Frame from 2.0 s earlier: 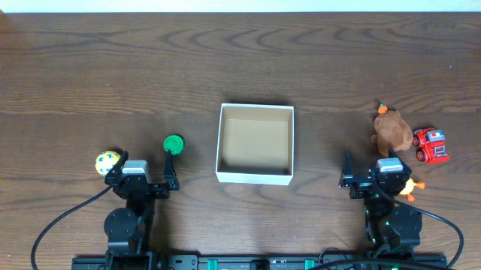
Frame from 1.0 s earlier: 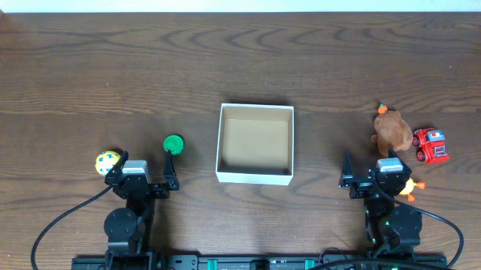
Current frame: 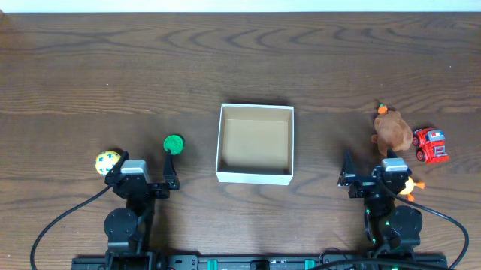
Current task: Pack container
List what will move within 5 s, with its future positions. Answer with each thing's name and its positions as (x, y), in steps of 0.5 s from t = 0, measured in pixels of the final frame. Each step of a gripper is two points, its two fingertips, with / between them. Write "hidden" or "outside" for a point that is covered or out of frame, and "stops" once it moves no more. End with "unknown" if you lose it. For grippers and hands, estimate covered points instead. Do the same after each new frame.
red toy fire truck: (431, 146) hidden (431, 146) (431, 146) (431, 146) (429, 146) (430, 141) (436, 108) (375, 101) (271, 112) (274, 116)
robot's left gripper: (127, 153)/(167, 152) (121, 148)/(161, 143) (114, 125)/(154, 115) (118, 127)/(157, 117) stops
robot's right gripper: (346, 151)/(386, 150) (360, 141)/(403, 144) (419, 108)/(466, 124) (424, 123)/(468, 126) (416, 138)/(450, 138) (421, 138)/(441, 139) (423, 137)/(440, 138) (439, 111)/(458, 114) (343, 68)/(362, 66) (264, 106)/(280, 104) (265, 124)/(280, 123)

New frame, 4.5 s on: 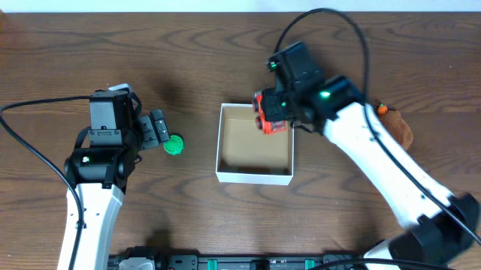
white open box: (255, 143) (258, 140) (261, 137) (263, 134) (263, 134) (263, 134) (263, 134) (263, 134) (263, 134) (261, 129) (267, 124)
red toy fire truck: (271, 112) (274, 116) (278, 121) (280, 124) (280, 124) (280, 124) (280, 124) (280, 124) (280, 124) (282, 122) (289, 119)
brown capybara plush: (392, 131) (392, 131) (392, 131) (392, 131) (392, 131) (392, 131) (376, 123) (295, 96) (254, 106) (253, 119) (256, 116)
robot's right gripper: (264, 106)/(280, 104) (265, 124)/(280, 123) (274, 112)/(291, 112) (269, 106)/(293, 104) (380, 69)/(424, 73) (378, 128)/(411, 130) (397, 105)/(398, 105) (306, 67)/(308, 67) (250, 110)/(252, 110) (250, 118)/(254, 118) (255, 97)/(284, 94)

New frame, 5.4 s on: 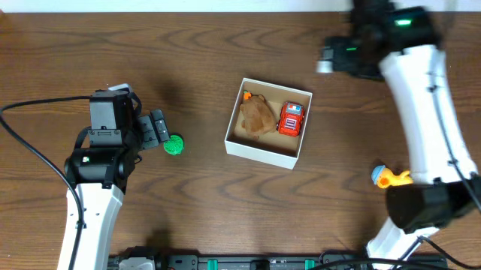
yellow toy duck with blue cap: (397, 182) (397, 182) (397, 182) (396, 183) (395, 181) (395, 178) hidden hidden (274, 143) (277, 143) (279, 143)
robot's right gripper: (328, 66)/(364, 73) (377, 120)/(413, 139) (358, 151)/(389, 170) (356, 166)/(385, 184) (375, 174)/(375, 174) (376, 117)/(376, 117) (282, 103)/(283, 103) (262, 117)/(262, 117) (253, 136)/(274, 122) (268, 134)/(289, 125) (318, 113)/(318, 113)

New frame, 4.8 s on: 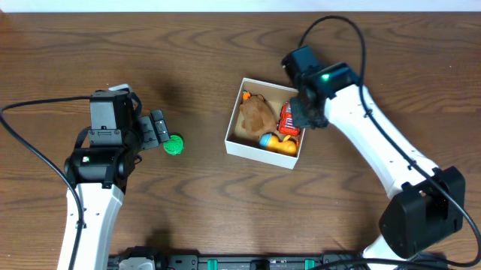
red toy fire truck: (291, 119) (288, 117) (286, 116) (284, 115) (282, 114) stops
brown capybara plush: (257, 115) (254, 116) (252, 117) (249, 118) (247, 119) stops
yellow ball with blue markings: hidden hidden hidden hidden hidden hidden hidden (109, 164) (109, 164) (111, 162) (116, 131)
robot's left gripper: (118, 130)/(158, 120) (118, 131)/(158, 122) (118, 132)/(158, 122) (118, 132)/(158, 122) (118, 132)/(158, 122) (118, 131)/(158, 121) (103, 137)/(140, 117) (89, 175)/(114, 145) (99, 176)/(123, 149) (102, 168)/(116, 152) (102, 152)/(111, 143)
robot's right gripper: (313, 118)/(313, 118) (316, 114)/(316, 114) (306, 94)/(306, 94) (308, 92)/(309, 92) (295, 94)/(298, 93) (322, 97)/(357, 94) (359, 97)/(395, 102) (365, 98)/(401, 105) stops

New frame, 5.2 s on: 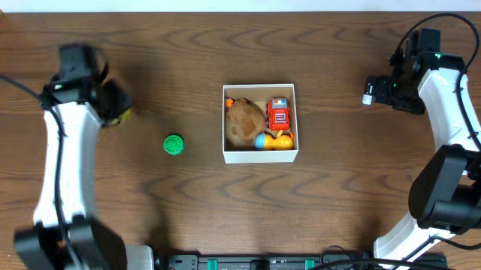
yellow ball with blue markings: (118, 112) hidden hidden (273, 131) stops
robot's left gripper: (110, 108)/(122, 101) (226, 99)/(239, 100) (242, 115)/(269, 124) (208, 106)/(246, 112) (123, 110)/(160, 94) (156, 143)/(188, 130) (158, 151)/(189, 139) (159, 155)/(188, 143) (164, 151)/(181, 144) (165, 147)/(180, 141) (211, 97)/(229, 96)

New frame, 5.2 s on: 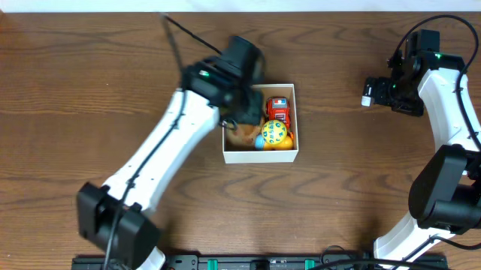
robot's left gripper: (240, 114)/(258, 117) (232, 128)/(266, 134) (161, 77)/(202, 73) (107, 72)/(148, 60) (105, 90)/(149, 82) (97, 153)/(143, 142) (94, 156)/(140, 145) stops
robot's right gripper: (362, 102)/(399, 109) (362, 102)/(398, 110) (367, 78)/(405, 83) (371, 41)/(412, 44) (395, 52)/(444, 57) (387, 132)/(439, 136) (388, 155)/(441, 161) (379, 185)/(429, 190) (380, 178)/(432, 181) (371, 151)/(424, 148) (355, 144)/(403, 139)

